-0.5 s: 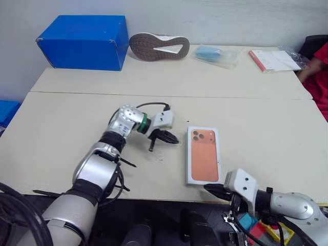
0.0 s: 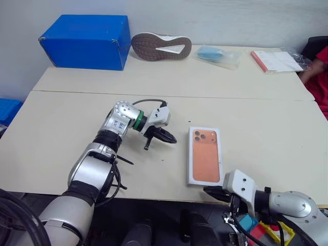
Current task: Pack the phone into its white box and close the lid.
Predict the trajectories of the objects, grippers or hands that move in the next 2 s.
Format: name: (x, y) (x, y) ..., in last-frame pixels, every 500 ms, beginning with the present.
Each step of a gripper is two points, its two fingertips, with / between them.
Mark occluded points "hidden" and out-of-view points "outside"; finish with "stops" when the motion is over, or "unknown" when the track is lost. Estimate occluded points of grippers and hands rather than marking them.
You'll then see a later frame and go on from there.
left gripper: (177, 141)/(176, 142) (184, 138)/(183, 140) (201, 139)/(200, 141) (188, 137)/(187, 142) (168, 132)/(168, 140)
right gripper: (203, 188)/(203, 190) (201, 179)/(201, 181) (208, 162)/(208, 163) (214, 160)/(212, 163) (221, 157)/(218, 162)

